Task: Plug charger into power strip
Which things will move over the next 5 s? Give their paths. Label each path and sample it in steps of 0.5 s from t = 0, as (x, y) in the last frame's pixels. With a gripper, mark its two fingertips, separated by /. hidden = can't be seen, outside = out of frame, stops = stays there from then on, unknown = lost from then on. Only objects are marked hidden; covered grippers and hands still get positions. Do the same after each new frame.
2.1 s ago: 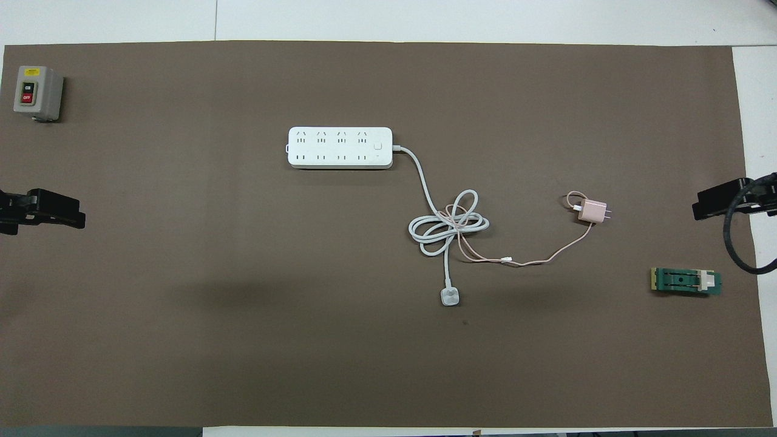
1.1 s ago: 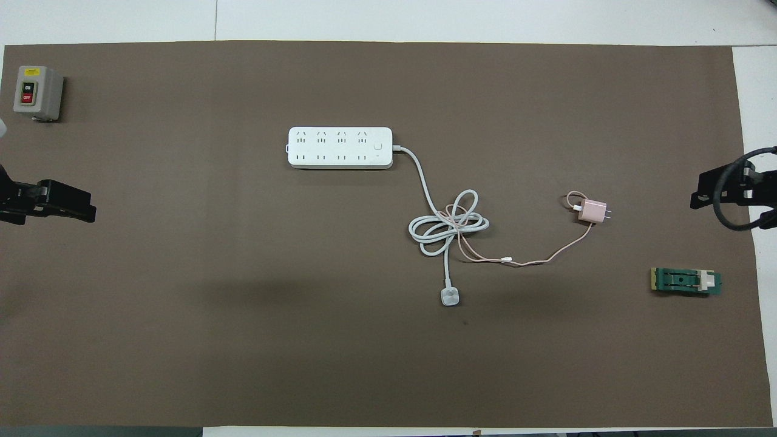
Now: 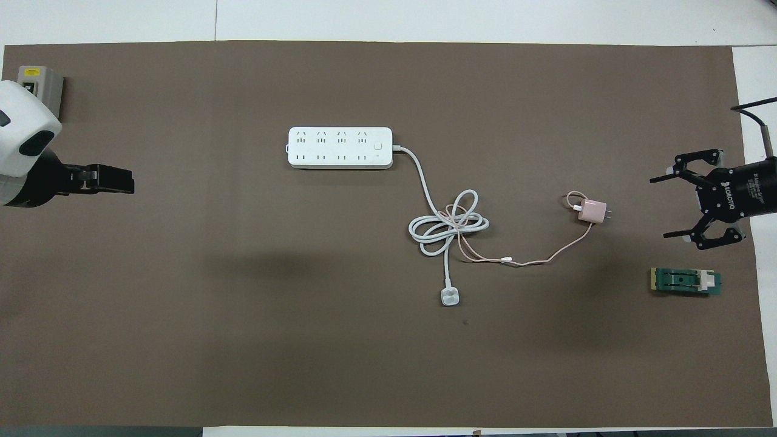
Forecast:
pink charger: (592, 211) (592, 211) (592, 211) (592, 211) (592, 211) (589, 215) (588, 212) (555, 181) (491, 167) (423, 178) (382, 180)
robot's left gripper: (128, 185)/(67, 188) (167, 208)/(118, 216) (198, 210)/(175, 223) (242, 196)/(234, 212) (250, 187)/(248, 207) (290, 187)/(294, 213) (325, 174)/(331, 194) (324, 167)/(335, 185) (330, 172)/(340, 188) (332, 167)/(344, 184) (332, 165)/(342, 179)
robot's right gripper: (664, 232)/(652, 182) (636, 231)/(629, 186) (619, 229)/(614, 186) (603, 228)/(600, 185) (598, 233)/(594, 191) (589, 225)/(587, 204) (589, 222)/(586, 201) (561, 189)/(559, 165) (490, 176)/(487, 151) (423, 194)/(417, 169) (383, 199)/(377, 174)

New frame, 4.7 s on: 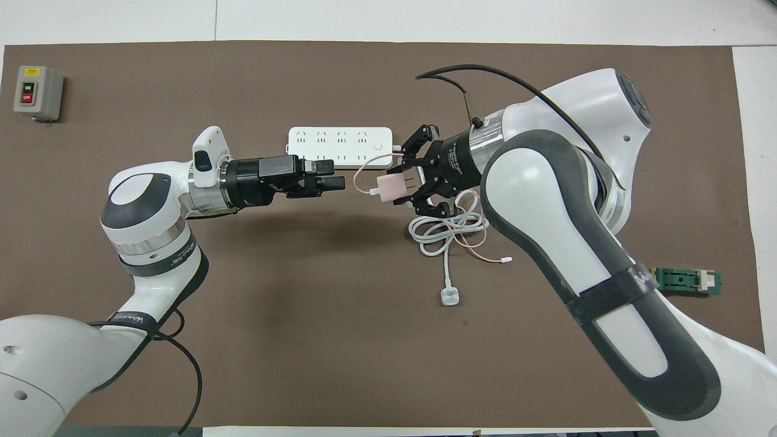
pink charger: (392, 187) (373, 172) (356, 165) (348, 166) (346, 163) (347, 160) (346, 158) (341, 150) (305, 123) (215, 128) (137, 169)
robot's left gripper: (332, 165)/(342, 180) (332, 165)/(341, 179) (333, 165)/(341, 178) (337, 166)/(344, 179) (342, 167)/(347, 177) (348, 168)/(349, 172) (348, 169)/(350, 172) (343, 157)/(345, 161) (316, 131)/(313, 135) (216, 133)/(209, 136) (139, 182)/(125, 183)
robot's right gripper: (399, 199)/(393, 173) (375, 187)/(369, 162) (361, 174)/(357, 148) (353, 179)/(349, 153) (353, 177)/(349, 152) (352, 174)/(348, 149) (355, 180)/(349, 138) (367, 170)/(362, 116) (421, 136)/(420, 77) (534, 126)/(529, 63) (631, 149)/(589, 102)

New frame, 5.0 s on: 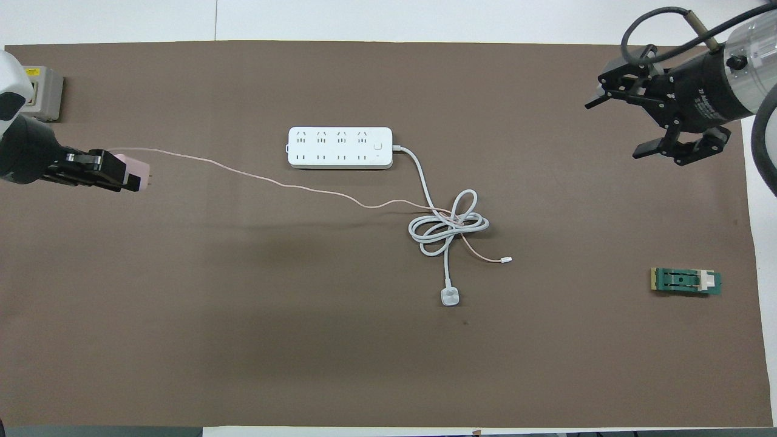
pink charger: (132, 172) (112, 181) (108, 184) (109, 185) (160, 172) (222, 156) hidden hidden hidden hidden hidden
robot's left gripper: (133, 184)/(119, 185) (110, 199)/(94, 201) (110, 188)/(93, 196) (122, 186)/(109, 201) (151, 167)/(145, 184) (233, 149)/(233, 164) (265, 131)/(267, 144) (266, 114)/(268, 128) (278, 120)/(280, 134) (285, 132)/(287, 145) (294, 135)/(295, 148)
robot's right gripper: (637, 149)/(593, 104) (731, 142)/(665, 138) (770, 205)/(701, 206) outside/(715, 204) outside/(715, 201) outside/(715, 201) outside/(716, 201) outside/(710, 200) stops

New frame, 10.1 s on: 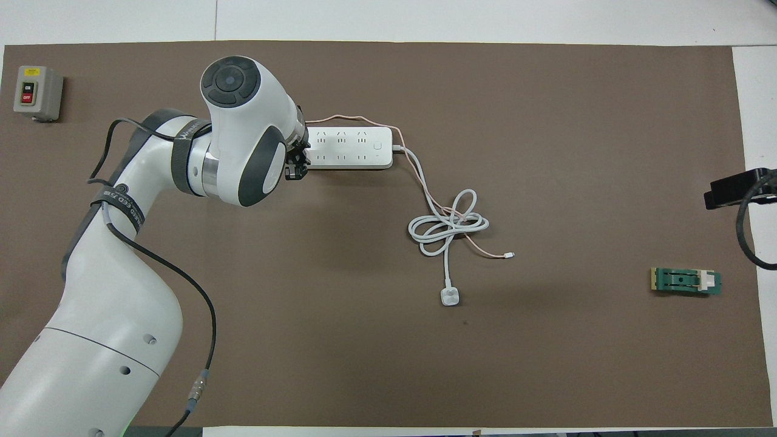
robot's left gripper: (305, 148)/(306, 161) (305, 148)/(306, 161) (306, 148)/(305, 161) (306, 148)/(306, 161) (306, 150)/(305, 166) (298, 133)/(292, 174) (234, 112)/(209, 159) (120, 120)/(69, 156) (5, 163)/outside (64, 205)/outside (90, 199)/(25, 208)

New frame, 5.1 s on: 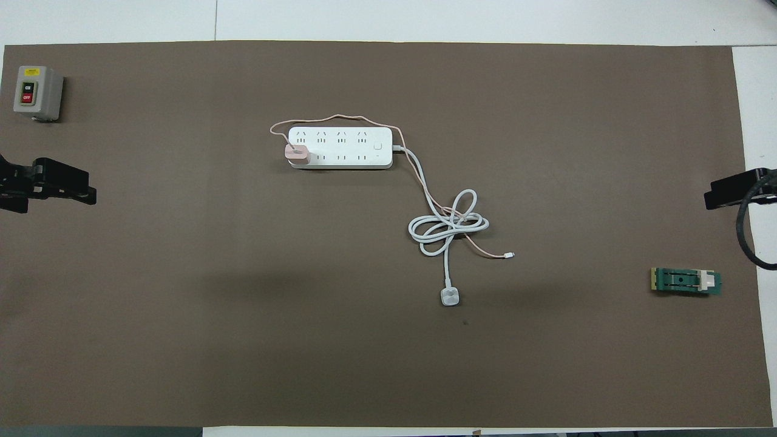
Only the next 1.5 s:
robot's left gripper: (88, 197)/(23, 205) (83, 183)/(15, 184) (93, 185)/(25, 186) (100, 197)/(32, 200)

